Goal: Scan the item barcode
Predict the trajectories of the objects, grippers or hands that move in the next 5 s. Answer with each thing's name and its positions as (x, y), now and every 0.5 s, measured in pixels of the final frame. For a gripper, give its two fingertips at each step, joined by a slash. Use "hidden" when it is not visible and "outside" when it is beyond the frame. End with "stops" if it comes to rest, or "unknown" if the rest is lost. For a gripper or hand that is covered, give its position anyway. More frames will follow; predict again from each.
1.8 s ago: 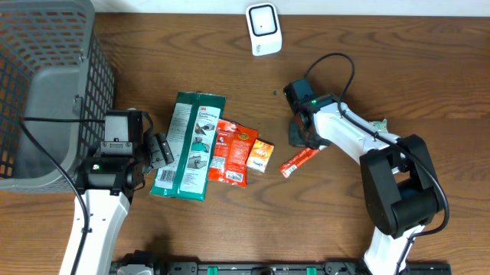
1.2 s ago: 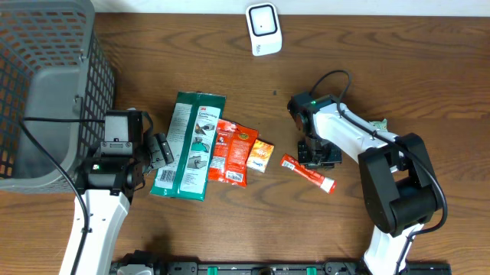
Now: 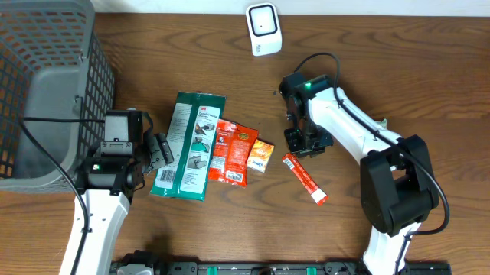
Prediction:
robot's right gripper: (302, 158)/(308, 157) (298, 168)/(303, 166) (300, 163)/(301, 163) (294, 158)/(294, 158) (289, 161)/(289, 161) (288, 162)/(288, 162) (288, 159)/(288, 159) (290, 167)/(290, 167) (290, 166)/(291, 166) (289, 162)/(291, 161) (290, 169)/(292, 169)

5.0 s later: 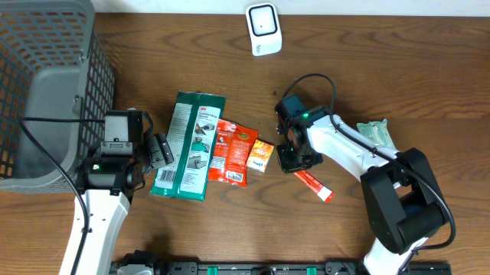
robot's right gripper: (290, 169)/(292, 169) (289, 165)/(293, 164) (292, 170)/(293, 170) (283, 165)/(299, 160) (286, 169)/(300, 162) (287, 162)/(298, 155) (285, 156)/(297, 149) (285, 148)/(299, 141) (288, 170)/(304, 162) (290, 162)/(298, 158) (289, 161)/(297, 157)

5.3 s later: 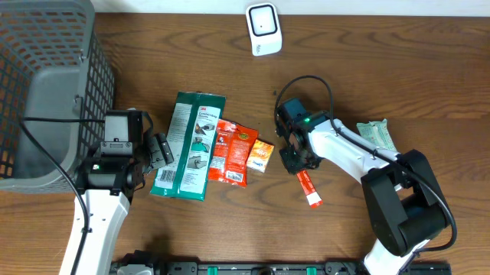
red stick sachet: (305, 180) (306, 176) (304, 162) (302, 154) stops
robot's right gripper: (292, 168)/(302, 164) (295, 163)/(303, 161) (293, 142)/(300, 140) (289, 141)/(315, 134) (312, 130)/(332, 126) (307, 153)/(320, 152) (303, 162)/(315, 160) (302, 165)/(313, 164) (301, 160)/(316, 159) (303, 160)/(316, 159) (305, 163)/(314, 162)

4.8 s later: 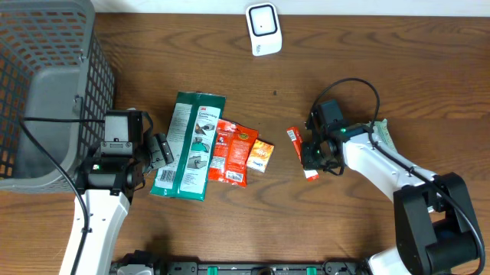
red stick sachet: (302, 154) (306, 153) (306, 152) (308, 146) (315, 130) (330, 105) (306, 129) (292, 144) (291, 144) (291, 145) (294, 137)
robot's right gripper: (303, 161)/(315, 161) (308, 164)/(312, 164) (310, 163)/(310, 163) (310, 159)/(310, 159) (317, 144)/(317, 144) (336, 95)/(336, 95) (319, 78)/(335, 75) (311, 116)/(330, 112) (288, 142)/(301, 133) (293, 150)/(295, 147) (291, 149)/(291, 149)

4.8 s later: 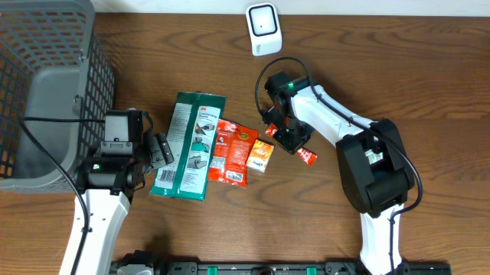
red stick sachet: (292, 144) (298, 125) (305, 133) (307, 136) (307, 136) (306, 136) (298, 134) stops
robot's right gripper: (294, 148)/(294, 148) (297, 131)/(297, 131) (294, 137)/(322, 144) (306, 149)/(310, 150) (310, 150)/(310, 150) (315, 157)/(315, 157) (290, 147)/(290, 147) (309, 101)/(309, 101) (311, 110)/(311, 110) (318, 144)/(319, 144) (306, 145)/(306, 145)

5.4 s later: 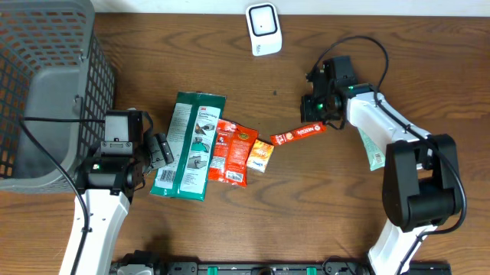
red stick sachet: (298, 134) (299, 139) (295, 147) stops
robot's right gripper: (303, 110)/(303, 110) (309, 131)/(309, 131) (317, 156)/(321, 156) (294, 147)/(308, 141) (294, 151)/(305, 144) (292, 152)/(304, 144) (293, 152)/(304, 144) (293, 149)/(303, 143) (289, 152)/(299, 145) (299, 153)/(299, 153) (294, 149)/(294, 149)

